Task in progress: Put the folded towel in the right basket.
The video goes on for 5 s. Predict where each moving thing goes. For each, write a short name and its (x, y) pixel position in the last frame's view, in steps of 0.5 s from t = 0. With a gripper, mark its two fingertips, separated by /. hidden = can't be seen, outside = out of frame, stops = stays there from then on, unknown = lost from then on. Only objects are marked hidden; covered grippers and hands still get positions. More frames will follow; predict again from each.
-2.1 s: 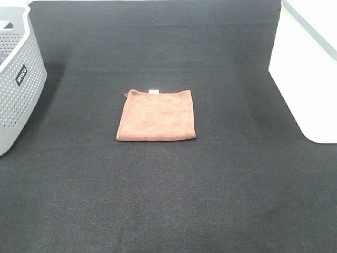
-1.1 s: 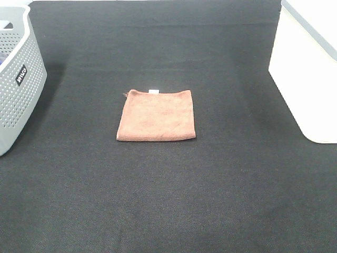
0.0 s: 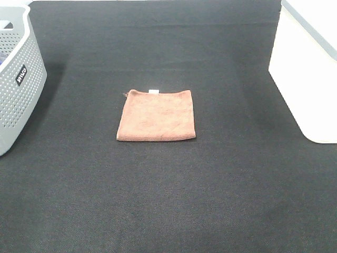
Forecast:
black robot gripper: outside outside outside outside outside outside (272, 12)/(309, 12) (213, 64)/(243, 64) (195, 106)/(220, 111) (182, 111)/(204, 116) (175, 112)/(192, 115)

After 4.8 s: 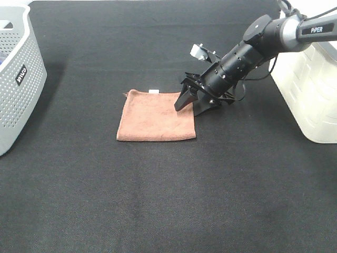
folded orange towel: (157, 116) (156, 116) (155, 116) (186, 83) (210, 25) (276, 8) hidden hidden hidden hidden hidden
black robot gripper: (177, 111)/(196, 115) (172, 113)/(187, 115) (175, 113)/(178, 112) (186, 59)/(189, 57) outside outside outside outside outside outside outside

